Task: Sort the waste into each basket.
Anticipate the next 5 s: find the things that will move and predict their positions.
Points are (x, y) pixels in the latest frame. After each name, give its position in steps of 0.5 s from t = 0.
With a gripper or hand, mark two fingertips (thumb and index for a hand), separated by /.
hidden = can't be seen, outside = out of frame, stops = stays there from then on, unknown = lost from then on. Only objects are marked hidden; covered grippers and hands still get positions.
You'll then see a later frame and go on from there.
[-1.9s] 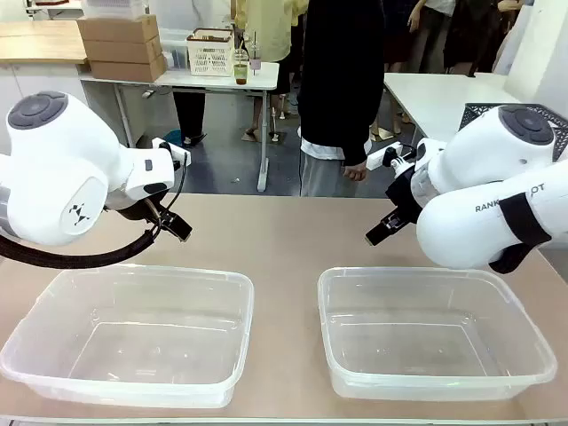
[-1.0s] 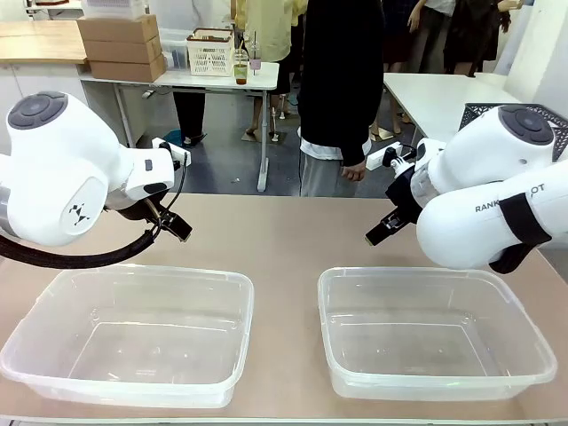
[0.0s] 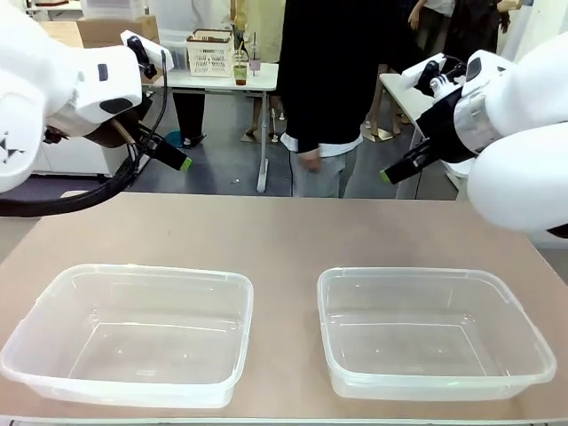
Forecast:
dark gray perforated basket: hidden (509, 148) (455, 217) stops
crushed red can: hidden hidden (445, 241) (441, 246) hidden hidden hidden hidden hidden (463, 213) hidden
crushed red can: hidden (541, 158) (481, 249) (476, 256) (476, 256) (476, 256) (474, 255) (466, 255) (457, 251) hidden (434, 237)
smooth clear plastic bottle: hidden hidden (460, 208) (463, 216) hidden hidden hidden hidden (471, 218) stops
crumpled clear plastic bottle: hidden hidden (441, 216) (442, 221) hidden hidden hidden hidden hidden hidden (448, 225)
hand on the left: (319, 167)/(313, 172) (258, 177)/(253, 184) (269, 184)/(264, 191) (297, 189)/(292, 195) outside outside outside outside (453, 234)/(439, 237) outside outside
hand on the right: outside (465, 115)/(477, 120) (462, 179)/(479, 177) (468, 185)/(484, 181) outside outside outside outside outside (475, 216)/(490, 225) outside
robot's left gripper: (185, 164)/(151, 140) (123, 140)/(98, 150) (70, 102)/(60, 138) (78, 109)/(64, 139) (65, 182)/(29, 187) (22, 263)/outside (45, 247)/(5, 238) (30, 291)/outside (35, 297)/outside (54, 306)/(22, 298) (50, 310)/(31, 305)
robot's right gripper: (418, 154)/(385, 175) (460, 144)/(448, 131) (498, 146)/(506, 113) (487, 150)/(488, 122) (327, 212)/(288, 208) (284, 234)/(239, 244) (291, 262)/(242, 275) (273, 300)/(217, 306) (277, 314)/(220, 320) (266, 332)/(221, 330) (259, 339)/(233, 338)

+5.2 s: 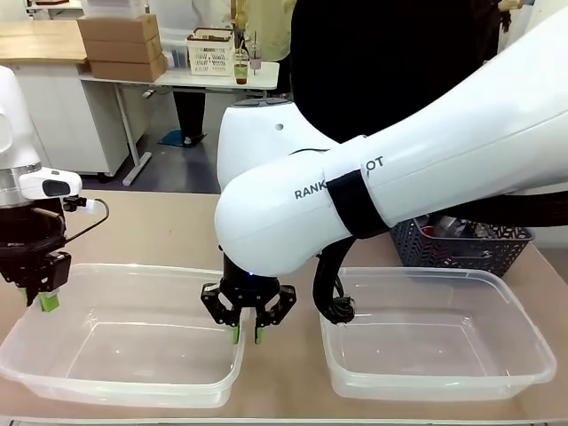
clear plastic tub: (130, 335) (127, 334) (130, 323) (143, 286) (163, 256) (207, 260) (304, 257) (314, 257) stops
crushed red can: hidden hidden (460, 204) (438, 207) hidden (446, 225) (443, 218) (441, 222) hidden (373, 160) (308, 218)
crushed red can: (434, 237) (451, 248) (440, 237) (447, 243) (452, 246) (446, 241) stops
hand on the left: outside (458, 235)/(446, 239) (439, 208)/(429, 217) (438, 204)/(439, 219) (448, 210)/(451, 224) (428, 184)/(423, 194) outside (453, 229)/(444, 237) outside (367, 147)/(364, 171) (325, 172)/(309, 193)
hand on the right: outside outside (466, 195)/(491, 225) (437, 189)/(469, 213) (435, 185)/(459, 209) (443, 203)/(456, 218) (438, 193)/(451, 210) outside (451, 174)/(461, 178) outside outside
robot's left gripper: (41, 309)/(40, 309) (45, 310)/(42, 309) (47, 304)/(44, 303) (39, 271)/(35, 271) (44, 232)/(40, 232) (93, 237)/(88, 238) (196, 239)/(191, 241) (202, 243)/(197, 244) stops
robot's right gripper: (247, 342)/(246, 341) (243, 342)/(239, 342) (245, 336)/(242, 335) (281, 284)/(278, 284) (295, 269)/(292, 268) (337, 256)/(333, 256) (413, 243)/(409, 243) stops

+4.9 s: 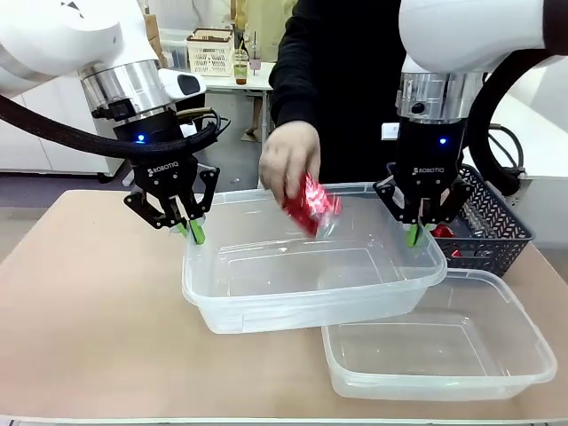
clear plastic tub: (313, 257) (313, 257) (313, 257) (313, 257) (313, 257) (313, 257) (313, 257) (313, 257) (313, 257) (313, 257) (292, 233)
crushed red can: (311, 206) (297, 265) (291, 278) (254, 286) (247, 288) (247, 288) (247, 287) (248, 296) (248, 297) (248, 297) (236, 263)
crushed black Pepsi can: hidden (389, 149) (322, 106) (318, 229) (312, 256) (312, 256) (327, 258) (330, 258) (332, 257) (335, 257) (311, 234)
crushed red can: (446, 241) (446, 241) (446, 241) (440, 230) hidden (310, 125) (290, 246) (290, 257) (290, 259) (290, 259) (274, 235)
hand on the left: (313, 180)/(293, 198) (371, 139)/(373, 174) (319, 112)/(323, 133) (333, 142)/(325, 160) (379, 139)/(381, 178) (310, 103)/(316, 142) (330, 120)/(328, 138) (288, 137)/(287, 146) (265, 156)/(262, 165) (246, 177)/(240, 187) (208, 168)/(230, 198)
hand on the right: outside outside outside (436, 224)/(449, 233) outside outside (486, 142)/(493, 152) (489, 142)/(494, 153) (438, 138)/(433, 165) (373, 133)/(357, 180) (354, 146)/(346, 196)
robot's left gripper: (201, 242)/(196, 243) (201, 242)/(196, 244) (201, 242)/(196, 244) (201, 242)/(196, 244) (201, 242)/(196, 244) (201, 242)/(196, 244) (201, 242)/(196, 244) (201, 242)/(196, 244) (201, 242)/(196, 244) (201, 242)/(196, 244) (198, 217)/(194, 218)
robot's right gripper: (416, 245)/(413, 245) (416, 245)/(413, 245) (416, 245)/(413, 245) (416, 245)/(413, 245) (416, 245)/(413, 245) (416, 245)/(413, 245) (416, 245)/(413, 245) (416, 245)/(413, 245) (416, 245)/(413, 245) (416, 245)/(413, 245) (391, 229)/(388, 229)

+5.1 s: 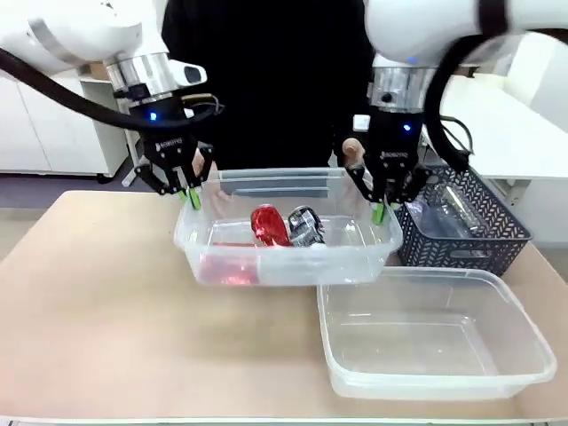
clear plastic tub: (288, 228) (280, 214) (281, 213) (282, 213) (283, 210) (281, 206) (280, 201) (272, 197) (263, 193) (222, 186) (139, 195)
crushed red can: (233, 256) (225, 241) (227, 242) (230, 242) (231, 240) (232, 235) (232, 230) (226, 226) (219, 222) (197, 210) hidden
crushed black Pepsi can: (306, 230) (302, 216) (301, 215) (301, 214) (300, 212) (299, 208) (298, 204) hidden hidden hidden hidden
crushed red can: (271, 230) (263, 213) (264, 213) (265, 212) (265, 210) (265, 206) (265, 202) (261, 198) (256, 193) (240, 185) hidden
hand on the left: (201, 166)/(228, 200) (201, 160)/(232, 203) (200, 161)/(234, 202) (199, 162)/(237, 201) (200, 162)/(239, 198) (204, 158)/(240, 193) (208, 153)/(241, 187) outside outside outside outside
hand on the right: (351, 148)/(344, 199) (335, 160)/(319, 201) (335, 159)/(318, 200) (336, 159)/(317, 199) (336, 158)/(316, 196) (333, 155)/(315, 192) (331, 152)/(314, 188) (329, 150)/(314, 185) (326, 148)/(315, 181) (315, 149)/(302, 176) outside
robot's left gripper: (199, 206)/(195, 207) (197, 195)/(193, 197) (198, 197)/(195, 198) (213, 188)/(176, 198) (216, 173)/(174, 186) (208, 154)/(165, 172) (208, 154)/(165, 173) (210, 153)/(167, 172) (317, 200)/(264, 222) (344, 218)/(289, 238) (345, 274)/(291, 286)
robot's right gripper: (382, 222)/(379, 222) (366, 211)/(363, 211) (369, 209)/(367, 209) (382, 208)/(356, 206) (393, 192)/(355, 178) (393, 175)/(355, 161) (392, 178)/(355, 164) (394, 178)/(357, 164) (508, 212)/(470, 212) (564, 216)/(521, 218) (548, 262)/(506, 266)

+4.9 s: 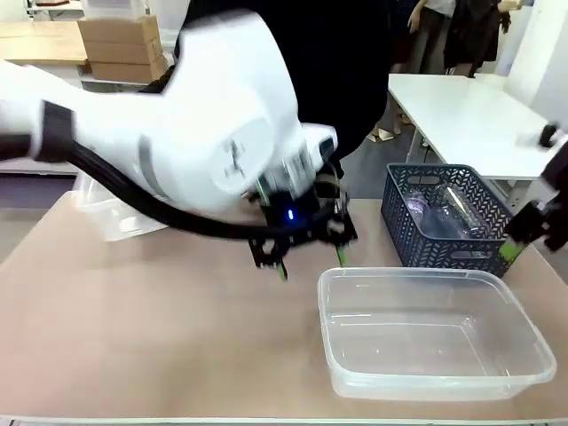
clear plastic tub: (153, 191) (83, 214) stops
clear plastic tub: (432, 334) (432, 334) (433, 333) (434, 333) (436, 331) (418, 281) (380, 254) (338, 236) (304, 221) stops
smooth clear plastic bottle: (463, 212) (463, 212) (463, 212) (463, 212) (463, 215) (463, 218) (464, 217) (465, 215) (465, 212) (461, 201) (418, 172)
crumpled clear plastic bottle: (446, 222) (446, 222) (446, 222) (446, 222) (448, 223) (449, 223) (450, 223) (452, 223) (454, 222) (461, 220) (453, 203)
plastic bottle with blue cap and pink label: (418, 214) (418, 214) (418, 214) (418, 214) (429, 225) (431, 229) (431, 230) (431, 230) (431, 231) (432, 233) (439, 233)
hand on the left: outside outside outside (259, 146)/(248, 162) (408, 207)/(388, 213) (428, 196)/(417, 210) (433, 195)/(423, 210) (444, 202)/(433, 215) (450, 209)/(438, 220) (435, 216)/(424, 225) (388, 141)/(378, 160)
hand on the right: outside outside outside (424, 170)/(452, 178) (433, 189)/(466, 204) (434, 191)/(455, 212) (439, 186)/(459, 208) (445, 180)/(469, 204) (450, 175)/(477, 200) (451, 177)/(480, 202) (440, 167)/(451, 177)
robot's left gripper: (344, 252)/(290, 267) (358, 318)/(304, 321) (350, 328)/(311, 327) (337, 329)/(326, 329) (332, 327)/(329, 326) (308, 280)/(305, 281) (226, 222)/(223, 223) (207, 215)/(204, 216) stops
robot's right gripper: (551, 244)/(509, 248) (544, 312)/(503, 319) (524, 326)/(513, 327) (526, 326)/(514, 327) (525, 328)/(522, 328) (529, 299)/(526, 298) (438, 211)/(435, 211) (395, 214)/(392, 213) stops

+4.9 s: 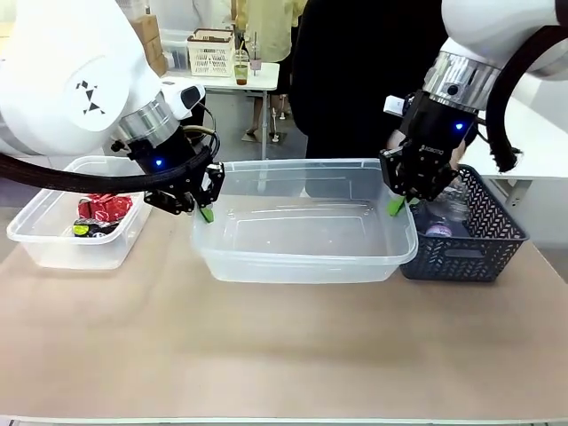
clear plastic tub: (304, 221) (304, 221) (304, 221) (304, 221) (304, 221) (304, 221) (304, 221) (303, 217) (303, 213) (302, 209) (293, 190)
smooth clear plastic bottle: (440, 178) (329, 148) (297, 182) (285, 231) (283, 242) (283, 242) (284, 242) (284, 240) (284, 237) (284, 234) (276, 205)
crumpled clear plastic bottle: (453, 203) hidden hidden (366, 106) (332, 136) (289, 174) (256, 204) (254, 203) (253, 201) (251, 200) (249, 184)
plastic bottle with blue cap and pink label: (438, 233) (441, 233) (441, 233) (441, 233) (398, 207) (344, 174) (304, 165) (313, 180) (322, 195) (332, 209) (319, 189)
hand on the left: (406, 146)/(399, 167) (316, 119)/(291, 131) (322, 104)/(302, 122) (351, 92)/(342, 119) (343, 108)/(331, 133) (325, 132)/(307, 151) (311, 163)/(288, 185) (285, 155)/(281, 183) (260, 146)/(274, 181) (235, 138)/(267, 178) (233, 134)/(253, 170)
hand on the right: (444, 160)/(455, 170) (425, 195)/(435, 207) outside outside outside outside (391, 132)/(389, 144) (384, 135)/(372, 158) (377, 138)/(356, 172) (369, 141)/(340, 186) (356, 134)/(334, 177)
robot's left gripper: (210, 217)/(207, 218) (210, 217)/(207, 218) (210, 218)/(207, 218) (210, 218)/(207, 219) (210, 218)/(207, 219) (210, 218)/(207, 219) (210, 218)/(207, 219) (210, 218)/(207, 219) (210, 218)/(207, 219) (209, 207)/(207, 208) (213, 180)/(211, 180)
robot's right gripper: (395, 214)/(392, 214) (395, 214)/(392, 214) (395, 214)/(392, 214) (395, 214)/(392, 214) (395, 214)/(392, 214) (395, 214)/(392, 214) (395, 214)/(392, 214) (395, 214)/(392, 214) (395, 214)/(392, 214) (391, 205)/(388, 204) (371, 170)/(368, 170)

